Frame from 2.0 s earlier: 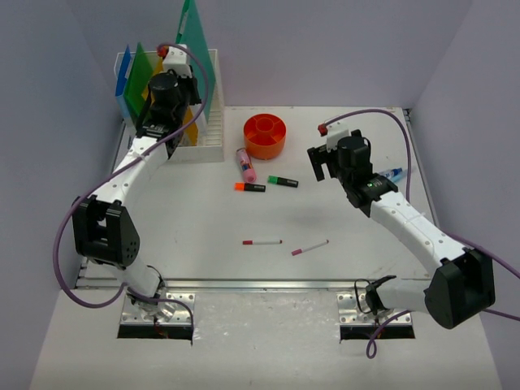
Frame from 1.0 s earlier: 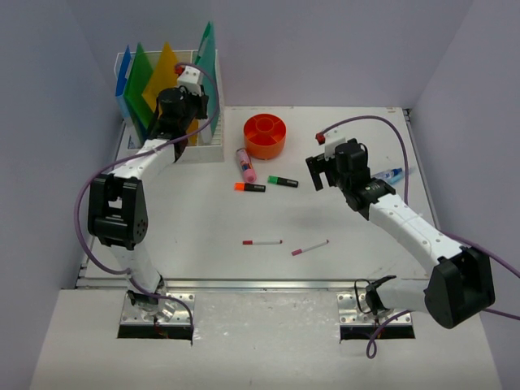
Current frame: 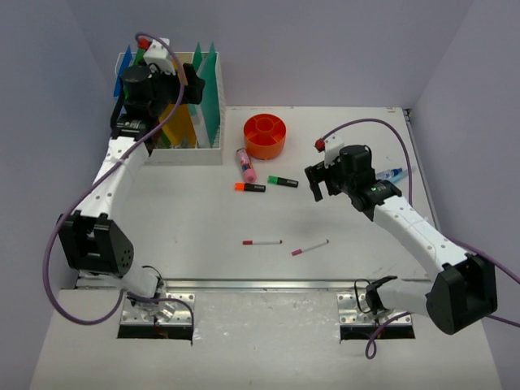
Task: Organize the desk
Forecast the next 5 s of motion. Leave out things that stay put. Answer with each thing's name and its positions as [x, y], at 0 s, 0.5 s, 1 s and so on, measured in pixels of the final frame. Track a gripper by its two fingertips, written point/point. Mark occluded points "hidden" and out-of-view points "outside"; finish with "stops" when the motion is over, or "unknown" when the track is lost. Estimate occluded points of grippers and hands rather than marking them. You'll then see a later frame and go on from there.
pink-capped tube: [246, 165] [246, 165] [246, 165] hidden hidden hidden [265, 175] [264, 143] [260, 112] [259, 112] [260, 118]
robot's left gripper: [174, 77]/[200, 82] [182, 141]/[204, 155] [226, 155]/[222, 179] [252, 169]/[237, 181] [246, 171]/[236, 178] [250, 175]/[241, 182] [263, 169]/[256, 178] [267, 150]/[263, 161] [254, 100]/[248, 108] [249, 105]/[244, 113] [250, 107]/[244, 115]
robot's right gripper: [311, 186]/[336, 173] [301, 195]/[317, 181] [298, 196]/[313, 184] [318, 200]/[336, 192] [323, 206]/[340, 200] [324, 205]/[341, 200] [322, 202]/[339, 198] [322, 202]/[338, 198] [321, 203]/[338, 199] [323, 208]/[339, 205] [327, 210]/[343, 208]

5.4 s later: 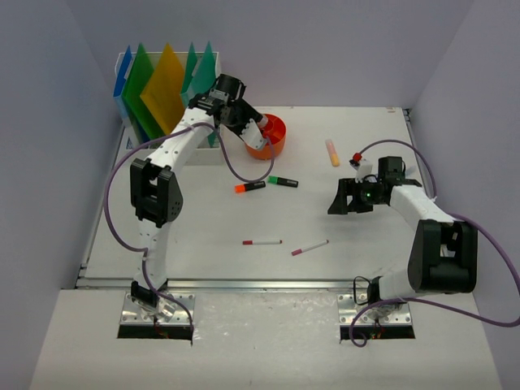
black highlighter with green cap: [283, 181] [283, 181] [283, 181] [283, 181] [283, 181] [283, 181] [283, 181] [283, 181] [283, 181] [283, 186] [283, 148]
robot's left gripper: [250, 112]/[244, 120] [249, 110]/[242, 118] [254, 113]/[247, 121] [264, 100]/[248, 119] [268, 95]/[257, 117] [255, 138]/[261, 161] [252, 181]/[260, 197] [229, 171]/[243, 185] [225, 174]/[238, 189] [224, 175]/[237, 190] [216, 164]/[234, 176]
robot's right gripper: [329, 211]/[344, 210] [330, 214]/[345, 214] [331, 214]/[346, 214] [332, 214]/[347, 214] [331, 214]/[346, 215] [332, 205]/[350, 205] [324, 199]/[342, 192] [281, 171]/[291, 161] [274, 185]/[280, 175] [275, 186]/[276, 185] [277, 135]/[280, 133]

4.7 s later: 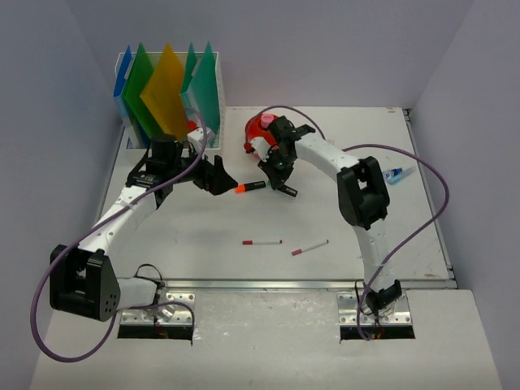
black highlighter with green cap: [283, 188] [283, 121] [276, 119] [271, 127] [265, 135] [262, 139] hidden hidden hidden hidden hidden
black highlighter with orange cap: [250, 187] [250, 187] [250, 187] [250, 187] [250, 187] [250, 187] [250, 187] [250, 187] [250, 187] [251, 187] [263, 194]
robot's left gripper: [220, 171]/[236, 184] [213, 168]/[233, 177] [204, 174]/[225, 183] [203, 178]/[225, 187] [203, 181]/[224, 191] [201, 180]/[223, 190] [198, 179]/[219, 189] [199, 179]/[217, 190] [199, 180]/[216, 191] [195, 181]/[214, 192] [194, 181]/[213, 192]
robot's right gripper: [275, 185]/[277, 183] [278, 114]/[282, 112] [272, 110]/[276, 109] [261, 126]/[265, 124] [261, 125]/[264, 123] [248, 141]/[261, 127] [233, 173]/[231, 156] [249, 203]/[245, 187] [243, 195]/[240, 180] [243, 192]/[241, 182] [262, 205]/[261, 201]

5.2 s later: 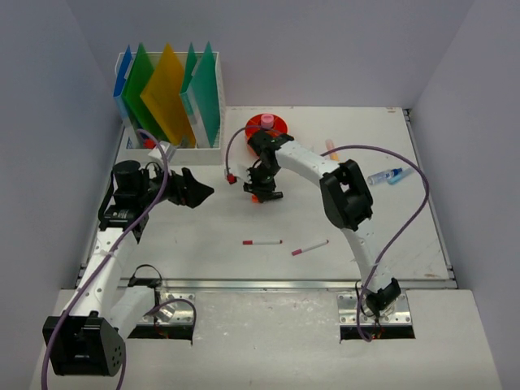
black highlighter with orange cap: [267, 197] [275, 135] [270, 119] [269, 126] [268, 137] [269, 144] stops
white marker with red cap: [262, 242] [262, 242] [262, 242] [262, 242] [262, 242] [262, 242] [262, 242] [262, 242] [262, 242] [270, 231] [283, 150]
robot's left gripper: [192, 181]/[212, 191] [191, 181]/[211, 190] [190, 175]/[210, 184] [190, 175]/[210, 183] [189, 175]/[209, 182] [187, 174]/[208, 184] [186, 183]/[208, 191] [183, 182]/[205, 190] [181, 180]/[204, 186] [182, 181]/[204, 185] [185, 178]/[206, 183]
robot's right gripper: [260, 199]/[260, 195] [267, 115]/[270, 112] [263, 115]/[267, 111] [262, 121]/[266, 118] [260, 131]/[269, 122] [261, 136]/[266, 123] [261, 223]/[261, 214] [255, 240]/[255, 231] [253, 248]/[254, 237] [260, 233]/[260, 233] [280, 137]/[280, 137]

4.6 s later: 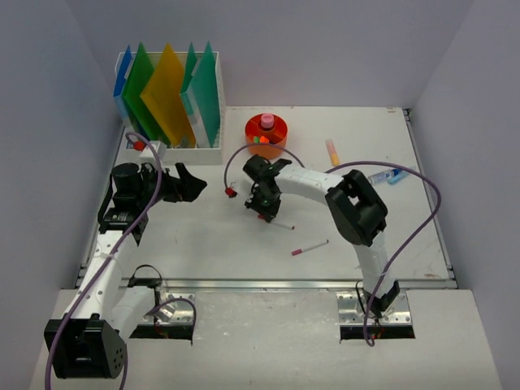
white marker with red cap: [276, 223] [286, 124] [283, 117] [281, 122] [280, 132] stops
white marker with pink cap: [310, 248] [310, 248] [310, 248] [310, 248] [310, 248] [310, 248] [310, 248] [310, 248] [311, 248] [304, 213] [285, 125]
robot's right gripper: [268, 219]/[268, 219] [283, 114]/[283, 114] [282, 105]/[282, 105] [281, 117]/[281, 117] [277, 130]/[279, 128] [275, 132]/[286, 124] [293, 201]/[292, 187] [309, 251]/[304, 235] [301, 261]/[296, 249] [275, 218]/[275, 218] [281, 112]/[281, 112]

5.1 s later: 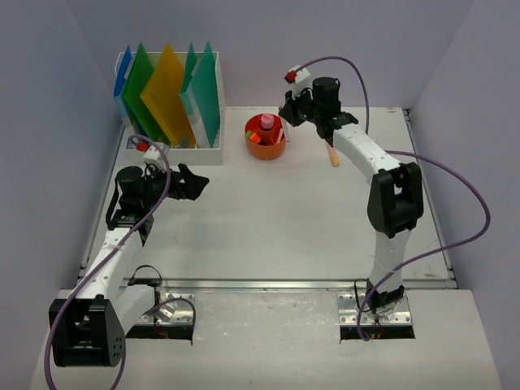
black highlighter with green cap: [255, 140] [255, 140] [255, 140] [252, 134] [253, 127] [258, 122] stops
black highlighter with orange cap: [260, 142] [260, 142] [260, 142] [255, 138] [252, 132] [253, 125] stops
white marker with red cap: [280, 133] [280, 133] [280, 133] hidden [274, 142] [269, 144] [263, 145] stops
white marker with pink cap: [284, 124] [282, 106] [282, 126] hidden [266, 145] [261, 144] [257, 143] stops
pastel orange and pink highlighter: [332, 153] [332, 153] [332, 153] hidden hidden [332, 153] [332, 153] [332, 153] [323, 160] [309, 184] [303, 206]
robot's left gripper: [185, 174]/[207, 180] [186, 173]/[207, 179] [186, 173]/[207, 179] [185, 173]/[207, 179] [186, 173]/[207, 180] [185, 176]/[207, 184] [184, 176]/[207, 185] [184, 176]/[206, 186] [201, 169]/[219, 192] [271, 197]/[262, 221] [313, 203]/[297, 222]
robot's right gripper: [282, 111]/[282, 111] [284, 92]/[284, 92] [284, 115]/[284, 115] [279, 132]/[279, 132] [264, 137]/[278, 136] [296, 128]/[311, 125] [331, 144]/[345, 138] [326, 155]/[340, 151] [323, 161]/[324, 161] [308, 186]/[310, 187] [301, 207]/[303, 209]

